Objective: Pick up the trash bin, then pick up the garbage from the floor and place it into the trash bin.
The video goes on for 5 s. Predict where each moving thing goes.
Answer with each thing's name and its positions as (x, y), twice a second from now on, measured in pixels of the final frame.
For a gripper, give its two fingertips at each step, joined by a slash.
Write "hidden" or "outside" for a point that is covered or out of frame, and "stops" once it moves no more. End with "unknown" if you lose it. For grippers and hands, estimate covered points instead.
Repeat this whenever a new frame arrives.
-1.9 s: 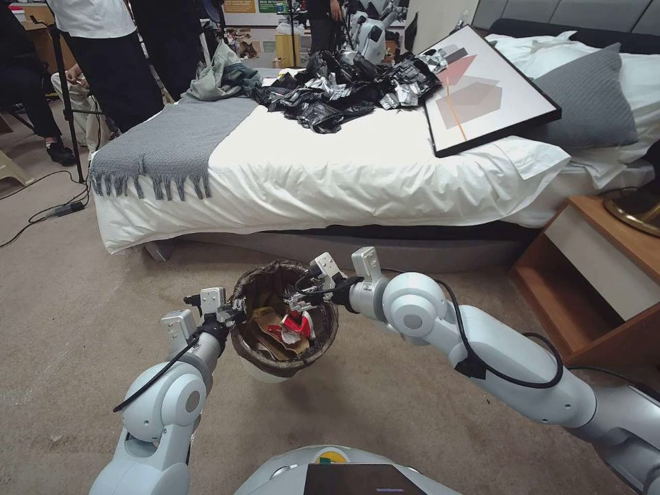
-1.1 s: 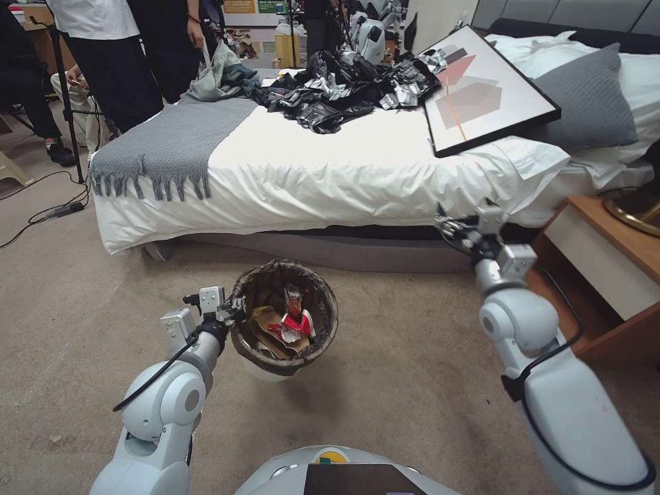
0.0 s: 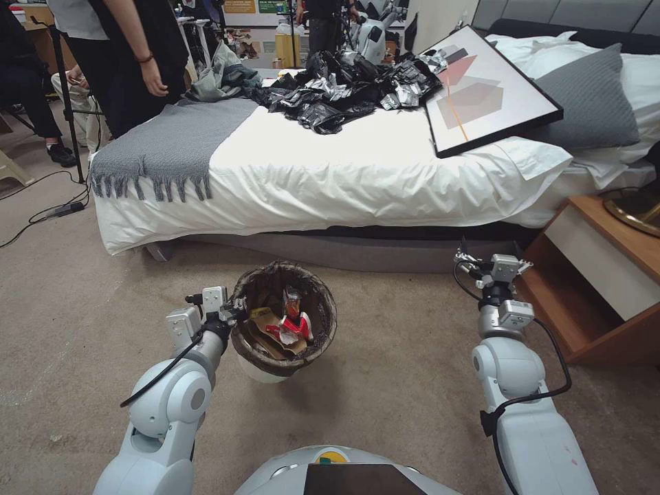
plastic bottle with green label: hidden hidden hidden hidden (320, 336) (334, 338) (349, 339) (358, 341) (368, 344) stops
robot's right gripper: (516, 240)/(466, 234) (506, 242)/(458, 237) (496, 240)/(449, 236) (494, 241)/(448, 237) (494, 242)/(447, 238) (490, 243)/(445, 239) (489, 246)/(444, 242) (487, 247)/(442, 243) (481, 254)/(438, 250) (422, 260)/(391, 260) (377, 279)/(349, 283)

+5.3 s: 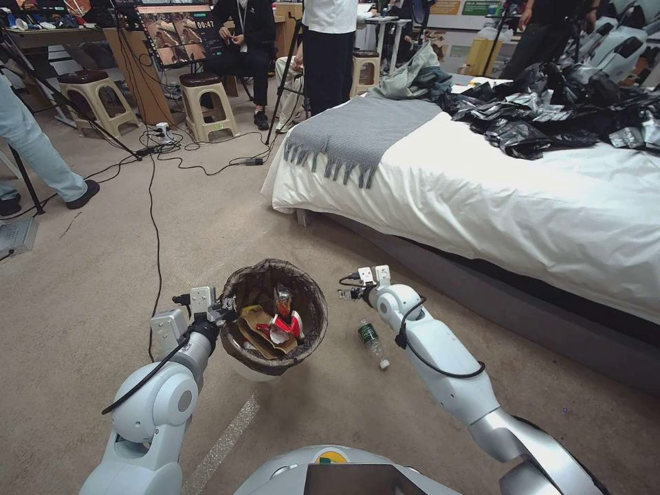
plastic bottle with green label: (372, 344) (372, 344) (372, 344) (372, 344) (372, 344) (372, 344) (372, 344) (374, 338) (345, 311) (296, 275) (272, 267)
robot's right gripper: (362, 285)/(335, 289) (341, 293)/(314, 301) (358, 312)/(330, 319) (371, 323)/(343, 329) (381, 332)/(354, 336) (386, 339)/(358, 343) (380, 338)/(357, 342) (371, 332)/(362, 334) (381, 288)/(372, 289) (305, 220)/(295, 226) (265, 268)/(255, 277)

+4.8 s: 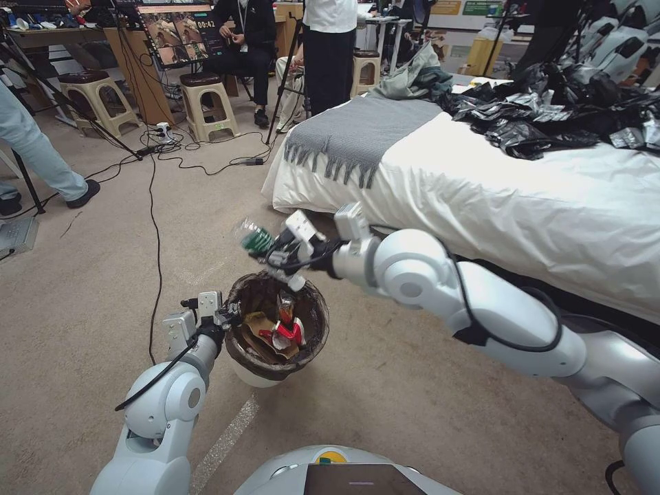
plastic bottle with green label: (267, 254) (280, 288) (271, 294) (279, 301) (287, 308) (295, 315) stops
robot's right gripper: (262, 250)/(252, 259) (276, 282)/(268, 289) (266, 285)/(250, 294) (277, 270)/(246, 288) (288, 238)/(254, 253) (398, 159)/(358, 167) (489, 230)/(442, 228) (490, 257)/(444, 252) (477, 260)/(433, 255) stops

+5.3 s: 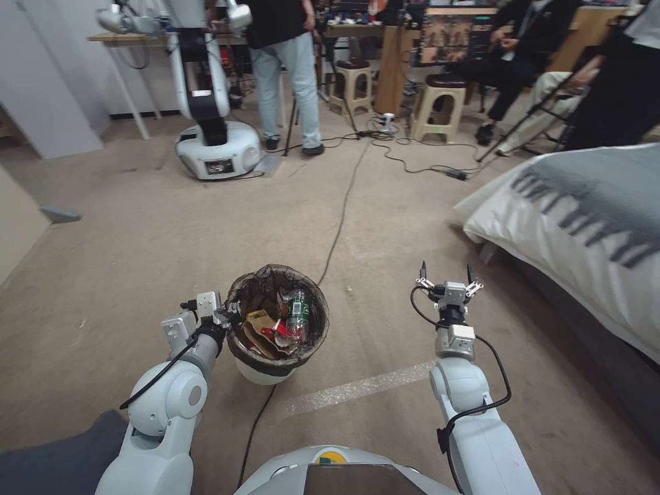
white trash bin with dark liner: (277, 324) (283, 318) (290, 314) (292, 317) (294, 316) (290, 320) (277, 320) (264, 323) (255, 321) (223, 317) (218, 320)
plastic bottle with green label: (298, 317) (303, 310) (311, 306) (311, 308) (310, 305) (303, 309) (290, 309) (279, 314) (273, 320) (230, 310) (207, 318)
crushed red and white cup: (282, 333) (289, 327) (297, 323) (297, 325) (303, 321) (296, 325) (284, 324) (269, 328) (257, 330) (222, 326) (228, 324)
brown cardboard scrap: (263, 334) (270, 328) (278, 323) (280, 325) (286, 322) (280, 325) (268, 324) (254, 327) (242, 326) hidden (220, 319)
shiny orange snack wrapper: (284, 305) (290, 299) (299, 295) (299, 298) (303, 297) (296, 303) (283, 303) (272, 305) (266, 306) hidden (237, 303)
robot's left gripper: (240, 294)/(242, 293) (244, 290)/(246, 289) (255, 283)/(257, 283) (257, 284)/(258, 283) (261, 284)/(263, 283) (259, 292)/(261, 291) (242, 291)/(243, 290) (233, 296)/(235, 295) (219, 284)/(236, 279) (204, 269)/(238, 262) (204, 270)/(239, 263)

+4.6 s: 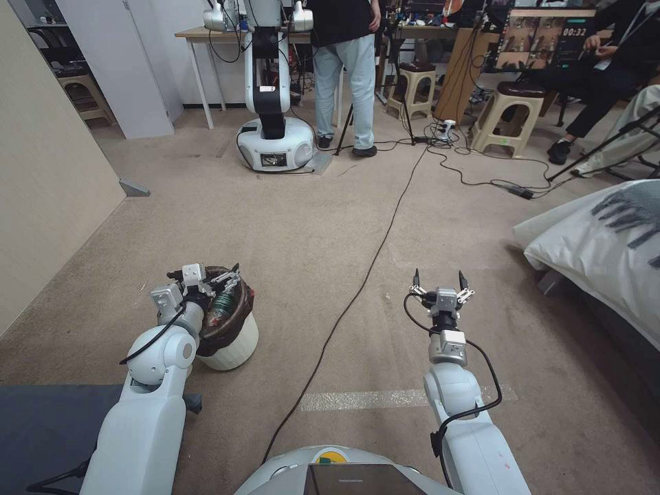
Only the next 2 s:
plastic bottle with green label: (221, 307) (203, 321) stops
crushed red and white cup: (214, 325) (231, 324) stops
robot's left gripper: (202, 267)/(238, 260) (200, 268)/(237, 261) (165, 266)/(215, 265) (165, 300)/(214, 296) (164, 299)/(213, 295)
robot's right gripper: (462, 270)/(420, 267) (462, 271)/(420, 268) (463, 268)/(420, 265) (462, 285)/(418, 280) (463, 285)/(419, 280)

